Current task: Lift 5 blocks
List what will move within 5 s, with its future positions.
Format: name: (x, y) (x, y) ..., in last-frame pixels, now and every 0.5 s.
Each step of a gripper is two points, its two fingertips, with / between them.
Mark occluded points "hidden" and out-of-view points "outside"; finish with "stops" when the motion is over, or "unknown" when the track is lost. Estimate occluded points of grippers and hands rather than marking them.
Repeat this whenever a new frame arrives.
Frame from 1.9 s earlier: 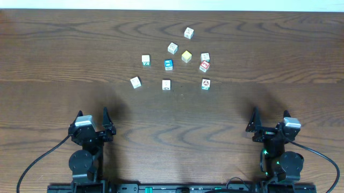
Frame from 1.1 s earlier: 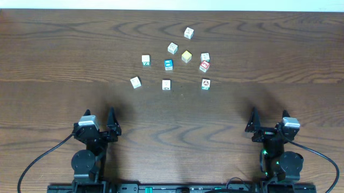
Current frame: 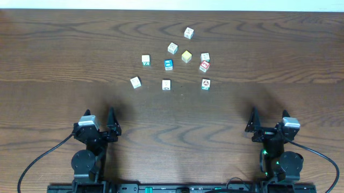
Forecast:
robot's right gripper: (254, 108)/(282, 111) (254, 108)/(282, 111) (251, 108)/(278, 110) (237, 116)/(263, 110) (233, 71)/(260, 71) (211, 53)/(238, 51) (196, 76)/(218, 77) (189, 81)/(211, 85) (193, 78)/(214, 83) (199, 83)/(210, 85) (200, 83)/(208, 85)

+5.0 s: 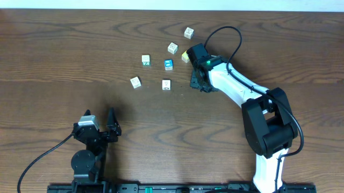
robot's right gripper: (200, 83)/(208, 85) (200, 82)/(207, 84) (201, 82)/(206, 83) (201, 86)/(207, 87) (204, 94)/(211, 94) (200, 123)/(206, 123) (193, 123)/(199, 123) (190, 125)/(201, 125) (185, 120)/(206, 120) (201, 69)/(226, 71) (195, 55)/(216, 62)

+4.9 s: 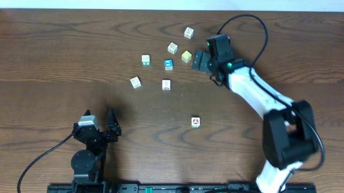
robot's right gripper: (197, 57)/(219, 63) (198, 58)/(212, 66) (202, 60)/(213, 66) (202, 62)/(211, 67) (200, 63)/(209, 68) (203, 63)/(208, 65) (208, 68)/(214, 70) (250, 105)/(257, 106) (222, 121)/(228, 123) (208, 123)/(213, 124) (204, 124)/(210, 124)

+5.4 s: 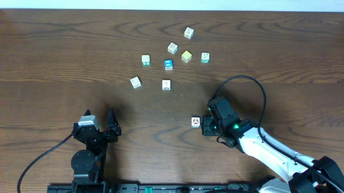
robot's right gripper: (202, 123)/(211, 124) (201, 124)/(211, 124) (204, 116)/(215, 116) (219, 119)/(219, 119) (216, 122)/(216, 122) (212, 124)/(212, 124) (210, 122)/(210, 122) (211, 121)/(211, 121) (211, 116)/(222, 116) (190, 77)/(212, 76) (160, 76)/(181, 74)

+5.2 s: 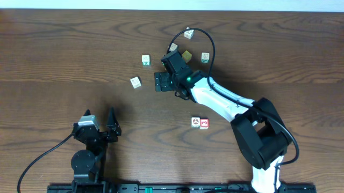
robot's right gripper: (157, 79)/(176, 78) (159, 81)/(174, 81) (161, 82)/(173, 82) (164, 80)/(169, 80) (169, 81)/(174, 81) (217, 79)/(224, 79) (222, 114)/(227, 115) (211, 119)/(216, 120) (209, 119)/(216, 120) (208, 116)/(218, 117) (212, 72)/(233, 75)

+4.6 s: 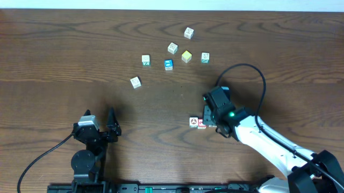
robot's right gripper: (205, 111)/(219, 113) (212, 63)/(234, 67) (201, 56)/(218, 58) (202, 55)/(212, 56) (207, 55)/(208, 55) (237, 73)/(240, 73) (237, 119)/(240, 120) (226, 117)/(230, 118) (224, 118)/(227, 119) (220, 120)/(224, 121) (215, 122)/(225, 124)

